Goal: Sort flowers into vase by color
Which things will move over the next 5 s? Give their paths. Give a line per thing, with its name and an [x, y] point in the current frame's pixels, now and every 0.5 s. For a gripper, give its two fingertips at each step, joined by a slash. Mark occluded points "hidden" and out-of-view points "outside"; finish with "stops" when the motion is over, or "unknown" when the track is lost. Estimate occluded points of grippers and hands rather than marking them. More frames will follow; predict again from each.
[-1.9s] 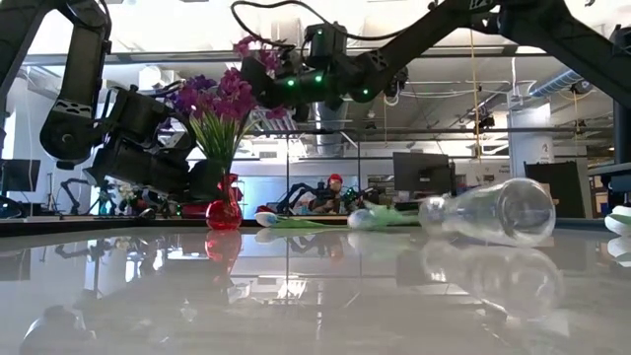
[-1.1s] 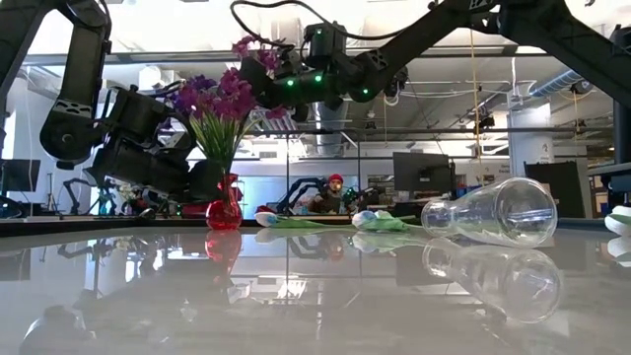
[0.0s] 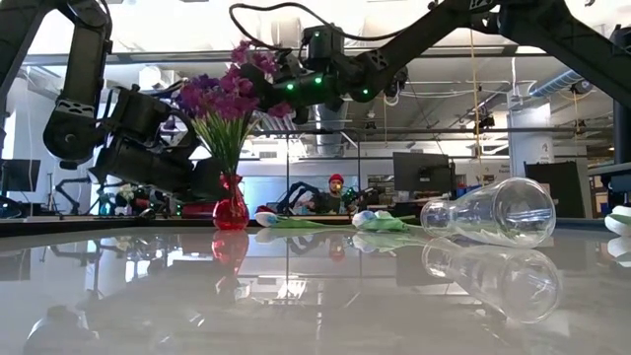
magenta flower sprig: [247, 107] [247, 121] [246, 127] stops
clear glass vase: [491, 213] [491, 213] [491, 213] [491, 213] [491, 213] [491, 213] [491, 213] [491, 213] [491, 213] [490, 213] [469, 196]
blue-white tulip: [415, 225] [415, 225] [415, 225] [415, 225] [415, 225] [415, 225] [415, 225] [415, 225] [415, 225] [415, 225] [399, 200]
blue-white tulip: [428, 223] [428, 223] [428, 223] [428, 223] [428, 223] [428, 223] [428, 223] [428, 223] [428, 223] [428, 223] [410, 198]
robot's left gripper: [220, 197]/[230, 196] [220, 196]/[230, 195] [218, 194]/[231, 192] [208, 191]/[227, 187] [198, 187]/[217, 183] [203, 181]/[218, 174] [203, 182]/[218, 174] [201, 189]/[216, 182] stops
robot's right gripper: [244, 101]/[247, 102] [240, 104]/[251, 109] [238, 103]/[258, 112] [244, 103]/[267, 113] [256, 96]/[279, 106] [312, 91]/[339, 108] [392, 117]/[430, 128] [414, 173]/[456, 179] [419, 214]/[458, 220] [421, 237]/[444, 241] [402, 207]/[421, 211]

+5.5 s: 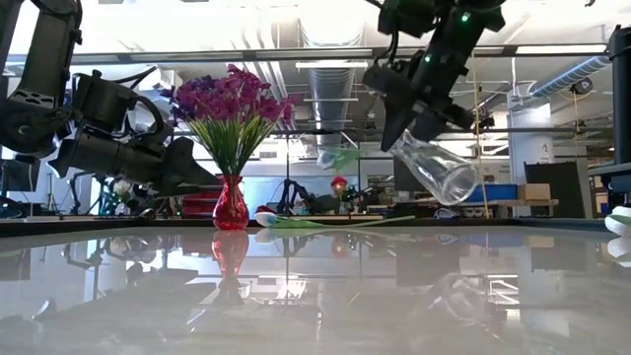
clear glass vase: [435, 168] [392, 151] [394, 156] [390, 166] [385, 176] [386, 181] [392, 185] [387, 185] [374, 177] [370, 174] [374, 182]
blue-white tulip: [373, 160] [369, 115] [396, 102] [377, 107] [357, 111] [349, 113] [351, 116] [354, 112] [351, 107] [344, 104] [344, 112]
blue-white tulip: [381, 158] [375, 113] [409, 90] [406, 94] [403, 98] [401, 97] [403, 99] [403, 101] [398, 107] [395, 103] [395, 108]
robot's left gripper: [200, 190]/[216, 182] [200, 190]/[216, 183] [200, 191]/[216, 183] [201, 190]/[217, 182] [212, 196]/[223, 172] [200, 204]/[210, 156] [188, 173]/[206, 126] [127, 45]/outside [142, 38]/outside [187, 84]/[163, 59] [194, 81]/[175, 65]
robot's right gripper: [385, 152]/[402, 158] [367, 119]/[381, 127] [373, 122]/[386, 124] [368, 138]/[382, 140] [366, 144]/[379, 143] [365, 146]/[377, 144] [370, 153]/[382, 150] [371, 154]/[383, 153] [360, 141]/[372, 143] [355, 138]/[367, 139] [357, 151]/[369, 152]

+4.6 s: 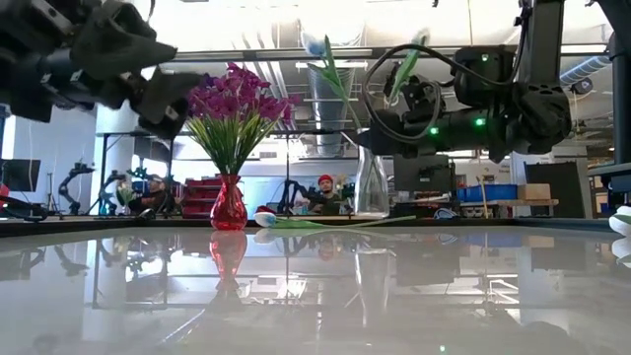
clear glass vase: [371, 176] [375, 184] [378, 188] stops
blue-white tulip: [342, 104] [344, 114] [345, 120] stops
blue-white tulip: [395, 101] [395, 110] [394, 116] stops
white tulip: [623, 222] [623, 222] [623, 222] [623, 222] [623, 222] [623, 222] [623, 222] [623, 222] [623, 222] [623, 222] [584, 199]
robot's left gripper: [194, 80]/[173, 58] [186, 80]/[166, 65] [183, 70]/[169, 57] [184, 74]/[170, 61] [187, 78]/[176, 65] [190, 82]/[180, 70] [189, 86]/[179, 75] [188, 89]/[178, 80] stops
robot's right gripper: [355, 140]/[367, 140] [358, 152]/[369, 152] [358, 158]/[370, 158] [357, 158]/[370, 159] [357, 162]/[377, 163] [374, 150]/[394, 158] [471, 160]/[509, 176] outside outside outside [629, 205]/[629, 205]

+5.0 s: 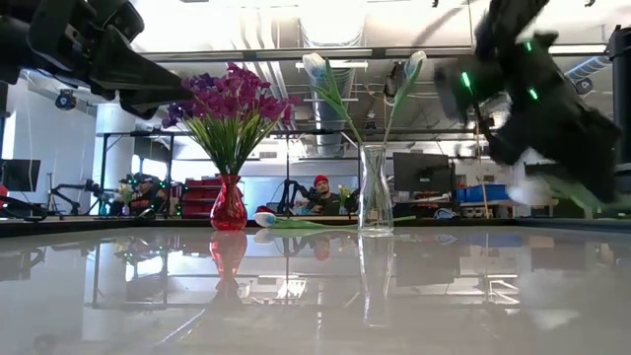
white tulip: [584, 199] [439, 88] [381, 49] [380, 62] [373, 92] [366, 116] [361, 116] [357, 116] stops
robot's left gripper: [189, 93]/[179, 84] [194, 97]/[186, 88] [199, 87]/[193, 76] [201, 82]/[195, 70] [201, 82]/[195, 70] [201, 82]/[195, 69] [202, 77]/[196, 63] [206, 71]/[203, 58] stops
robot's right gripper: [629, 205]/[629, 205] [397, 59]/[397, 60] [391, 9]/[391, 10] [377, 37]/[377, 37] [370, 46]/[377, 47] [375, 30]/[389, 34] [404, 44]/[417, 46] [418, 129]/[427, 132] [438, 163]/[444, 164] [424, 191]/[428, 193] [403, 193]/[407, 197]

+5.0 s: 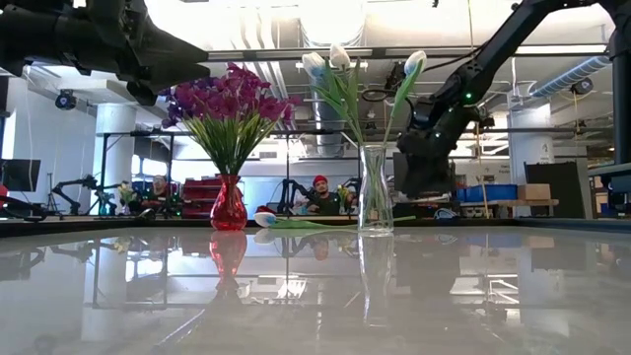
blue-white tulip: [394, 119] [391, 112] [388, 106] stops
blue-white tulip: [323, 222] [323, 222] [323, 222] [326, 222] [366, 213] [432, 204] [457, 212] [483, 221] [497, 217] [495, 193] [493, 170]
robot's left gripper: [207, 70]/[206, 58] [207, 70]/[206, 59] [207, 70]/[206, 59] [207, 70]/[206, 59] [207, 69]/[206, 58] [207, 69]/[206, 58] [207, 69]/[206, 58] [208, 62]/[207, 49] [211, 42]/[208, 28] [211, 50]/[208, 35] [210, 53]/[208, 39]
robot's right gripper: [403, 193]/[407, 197] [408, 215]/[410, 216] [403, 214]/[403, 214] [408, 223]/[408, 223] [438, 207]/[438, 207] [521, 136]/[521, 136] [577, 109]/[578, 109] [541, 158]/[560, 160] [470, 227]/[489, 220] [473, 249]/[479, 248] [456, 174]/[457, 175]

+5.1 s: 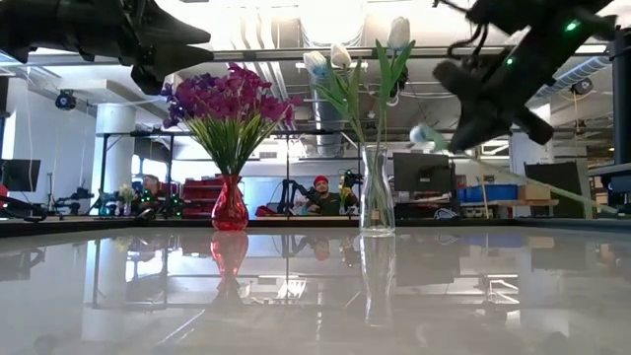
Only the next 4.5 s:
blue-white tulip: [387, 102] [387, 102] [387, 102] [380, 106] [371, 112] [369, 119] [371, 115] stops
blue-white tulip: [493, 166] [437, 105] [408, 67] [394, 79] [384, 102] [382, 117] [389, 122] stops
robot's left gripper: [210, 53]/[208, 39] [211, 53]/[208, 41] [213, 44]/[211, 34] [214, 44]/[211, 34] [216, 50]/[214, 40] [217, 55]/[216, 44] [217, 54]/[215, 42] [217, 51]/[215, 38] [207, 41]/[203, 26] [164, 34]/[147, 20]
robot's right gripper: [451, 157]/[452, 157] [439, 72]/[440, 73] [414, 35]/[414, 35] [396, 40]/[396, 40] [382, 53]/[384, 56] [376, 58]/[384, 66] [384, 62]/[397, 74] [395, 45]/[411, 64] outside/[418, 17] outside

